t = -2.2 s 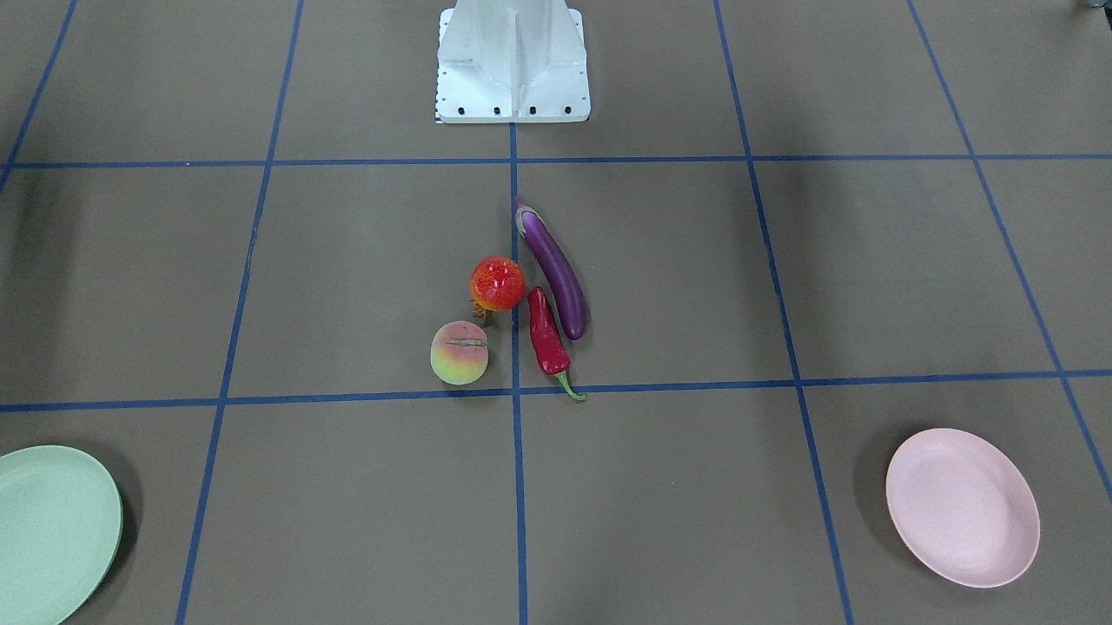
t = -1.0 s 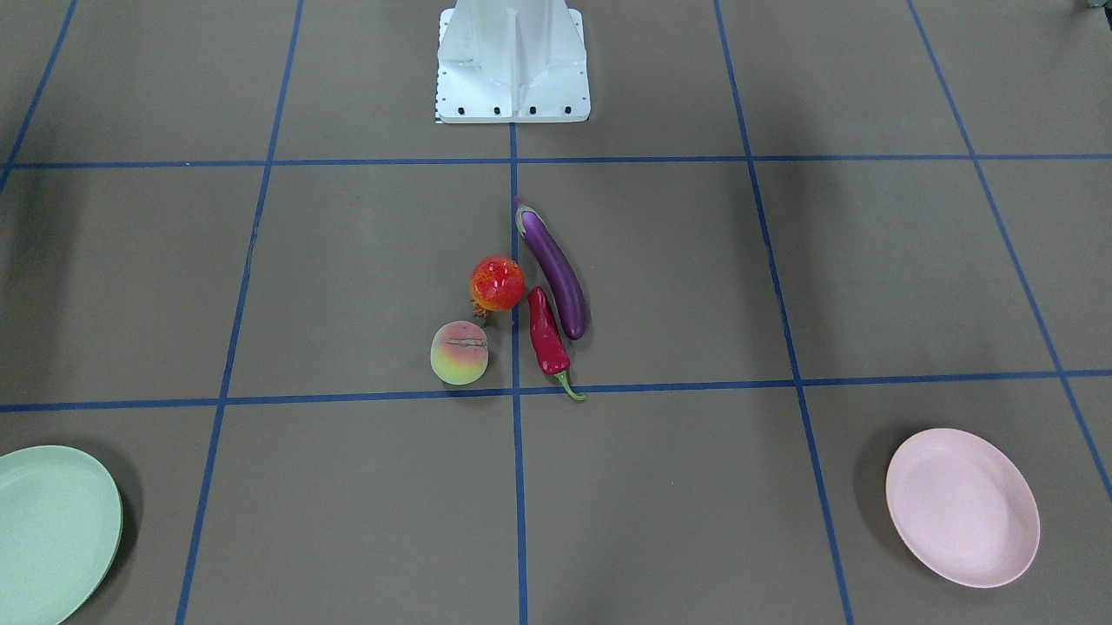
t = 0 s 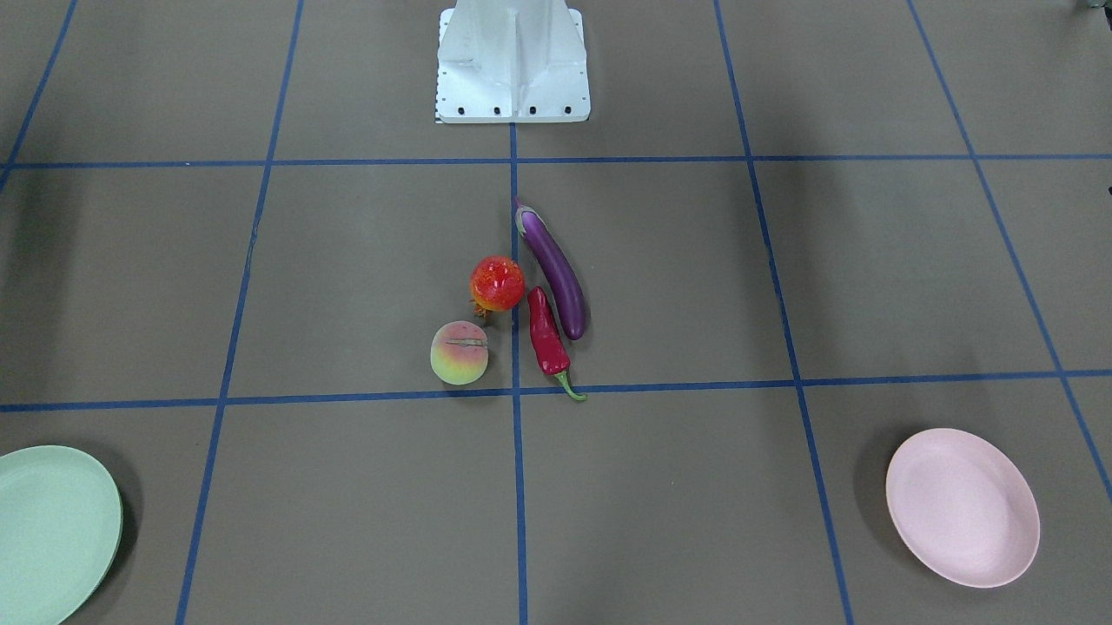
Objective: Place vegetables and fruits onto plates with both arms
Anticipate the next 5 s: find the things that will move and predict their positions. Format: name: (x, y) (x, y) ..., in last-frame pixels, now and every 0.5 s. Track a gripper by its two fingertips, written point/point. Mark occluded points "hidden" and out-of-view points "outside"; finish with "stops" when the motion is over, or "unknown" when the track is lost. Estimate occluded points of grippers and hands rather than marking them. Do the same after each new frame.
purple eggplant: (556, 273) (556, 273) (556, 273) (556, 273) (556, 273) (556, 273) (556, 273) (561, 271) (570, 269) (580, 267) (674, 272)
robot's left gripper: outside (1090, 223)/(1040, 217) (934, 240)/(886, 240) (751, 254)/(699, 263) (657, 281)/(601, 292) (612, 280)/(556, 291) (595, 261)/(542, 271) (582, 256)/(534, 264) (577, 259)/(533, 267) (563, 262)/(538, 266) (661, 239)/(637, 243)

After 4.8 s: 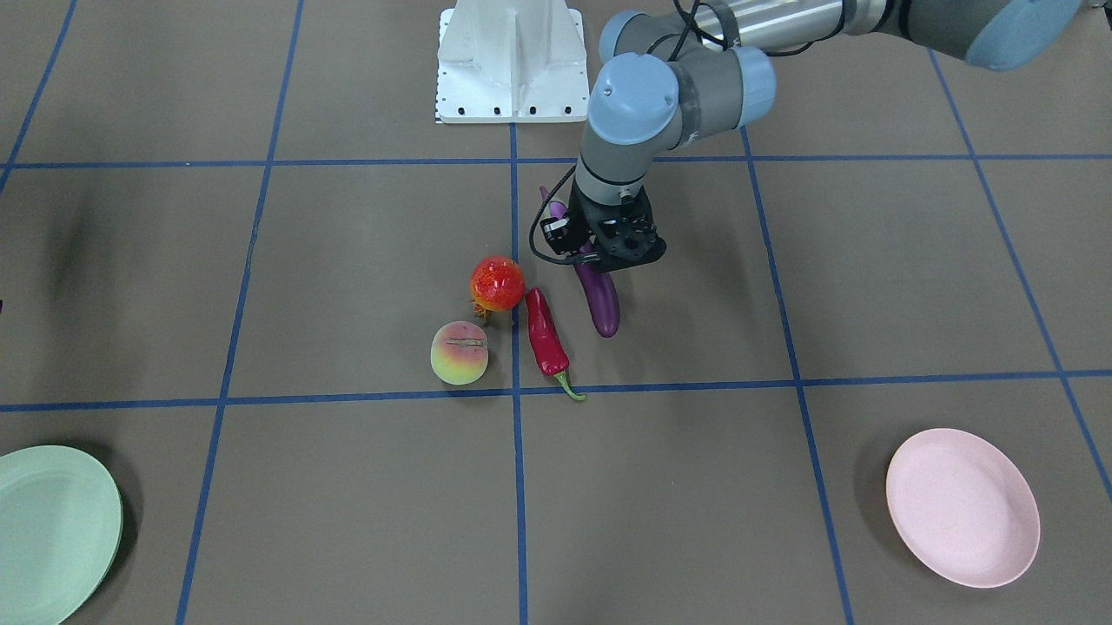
purple eggplant: (586, 266) (806, 283) (1027, 299) (1018, 385) (996, 474) (990, 487) (986, 490) stops
robot's left gripper: (595, 255)/(571, 259) (794, 231)/(769, 234) (1037, 286)/(1008, 286) (1094, 407)/(1065, 408) (1012, 469)/(984, 470) (984, 481)/(958, 483) (991, 492)/(953, 494) (957, 477)/(890, 490) (738, 381)/(679, 405) (591, 311)/(534, 334) (558, 316)/(504, 340)
robot's right gripper: outside (2, 316)/outside (45, 321)/outside (62, 322)/outside (75, 319)/(2, 346) (79, 318)/(5, 345) (80, 317)/(6, 345) (101, 325)/(26, 353) (183, 335)/(108, 357) (225, 325)/(151, 345) (233, 324)/(159, 344)

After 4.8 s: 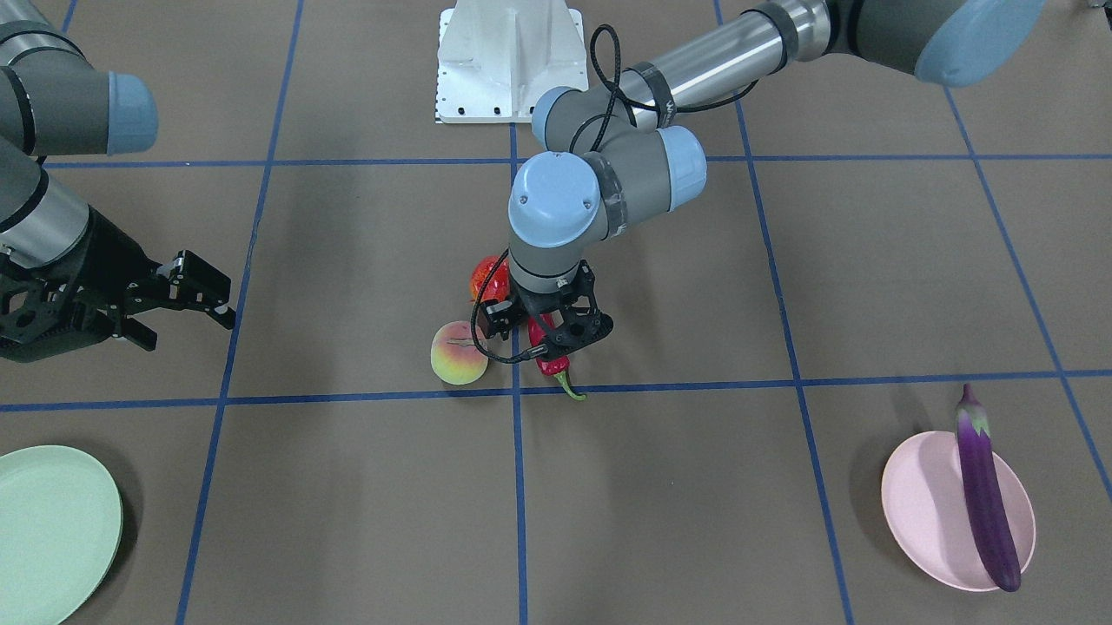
red chili pepper: (549, 342) (549, 342) (562, 358) (576, 375) (728, 421) (892, 470) (1023, 511) (993, 515) (969, 519) (952, 522) (936, 525)
red pomegranate: (497, 285) (497, 285) (483, 280) (469, 275) stops
robot's left gripper: (560, 311)/(504, 334) (564, 320)/(511, 344) (551, 322)/(518, 337) (561, 349)/(544, 357) (755, 407)/(735, 412) (964, 469)/(942, 474) (1016, 486)/(994, 491) (980, 494)/(958, 498) (966, 496)/(944, 499) (968, 493)/(933, 499) (984, 487)/(912, 497)
robot's right gripper: (232, 324)/(158, 344) (233, 324)/(159, 344) (233, 323)/(159, 343) (236, 321)/(163, 341) (321, 331)/(250, 342) (413, 345)/(344, 350) (466, 355)/(399, 357) (473, 352)/(407, 354) (477, 353)/(411, 354) (485, 360)/(421, 361) (490, 359)/(426, 358)

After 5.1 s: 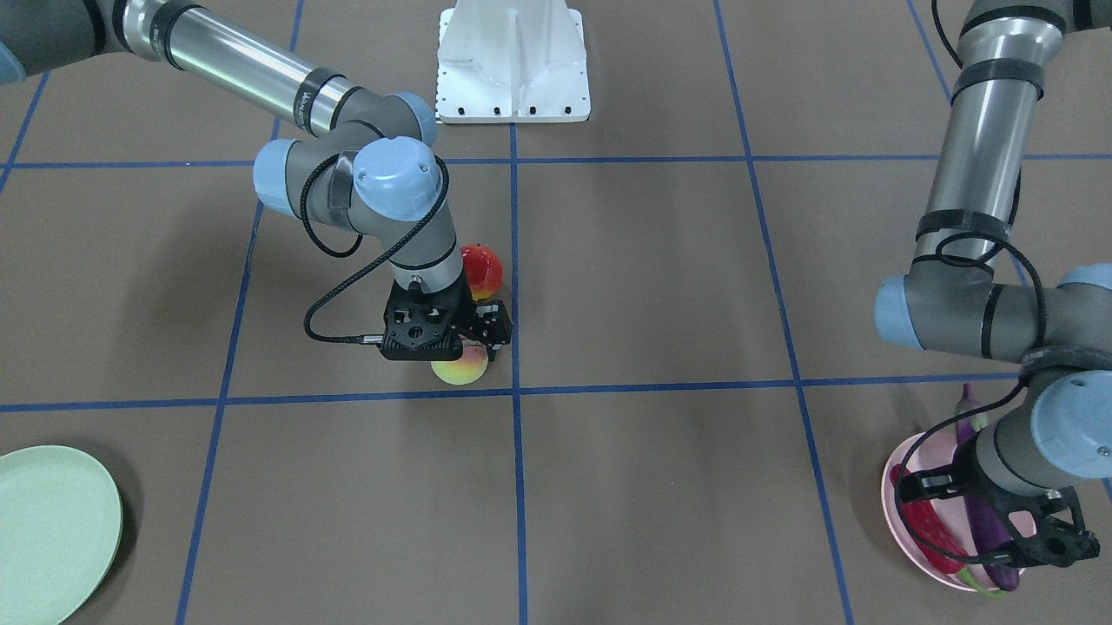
pink-yellow peach: (459, 352) (457, 354) (411, 366) (257, 404) (122, 437) (55, 458) (4, 476) (25, 477) stops
robot's left gripper: (983, 486)/(912, 496) (980, 486)/(909, 497) (943, 486)/(871, 498) (898, 464)/(831, 478) (909, 412)/(843, 421) (940, 315)/(878, 319) (953, 279)/(892, 282) (954, 275)/(893, 279) stops
robot's right gripper: (490, 358)/(427, 357) (487, 360)/(434, 358) (468, 367)/(413, 365) (331, 408)/(270, 406) (131, 437)/(62, 441) (2, 467)/outside (23, 481)/outside (61, 474)/outside (81, 486)/outside (240, 436)/(164, 438) (435, 334)/(369, 334)

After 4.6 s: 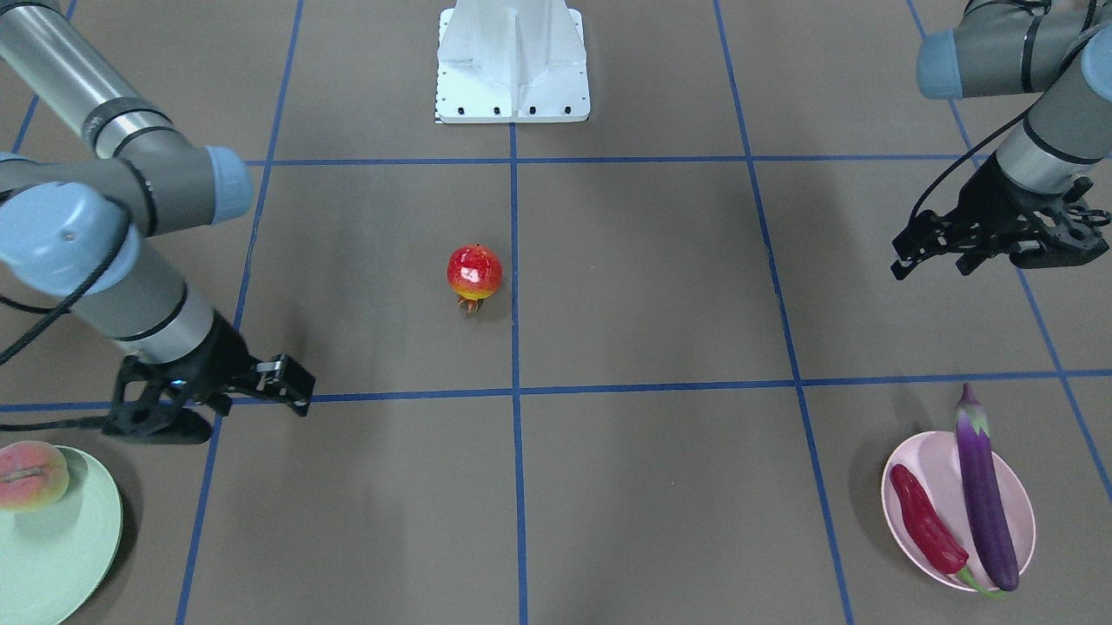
red pomegranate: (474, 274) (474, 274) (474, 274) (463, 277) (445, 282) (426, 287) (312, 361) (128, 483) (61, 512) (2, 539) (23, 552)
robot's right gripper: (300, 412)/(228, 413) (462, 309)/(396, 310) (499, 270)/(437, 272) (503, 268)/(443, 270) (503, 274)/(452, 275) (494, 275)/(441, 275) (353, 344)/(288, 340) (159, 485)/(89, 478) (36, 536)/outside (22, 545)/outside (27, 549)/outside

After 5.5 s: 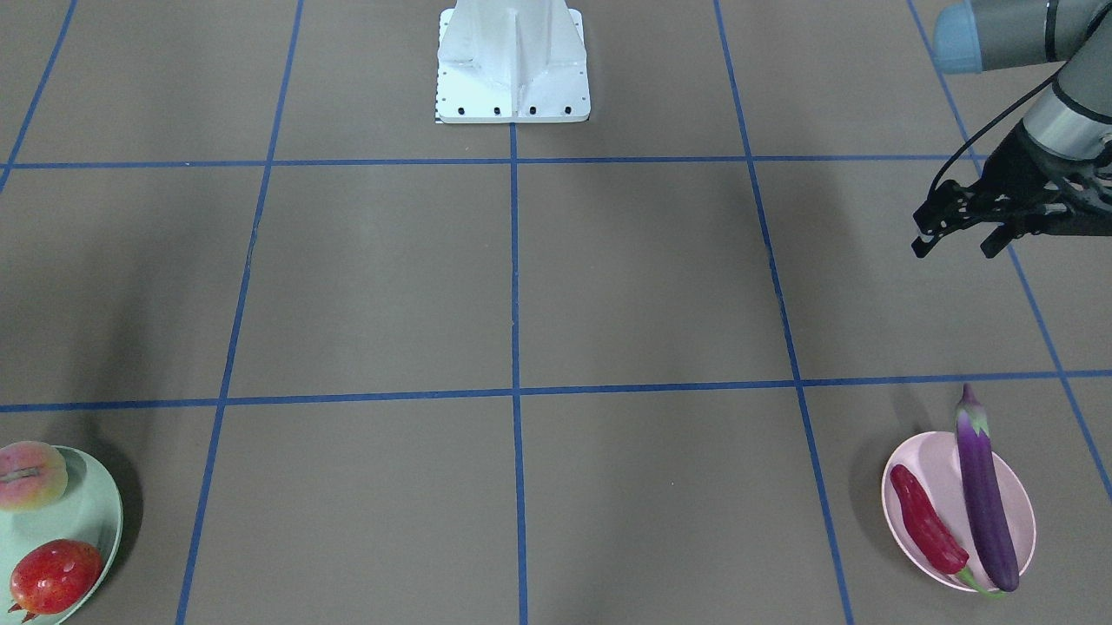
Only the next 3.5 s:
robot's left gripper: (983, 256)/(918, 254) (1104, 213)/(1034, 203) outside/(1095, 167) outside/(1099, 157) stops

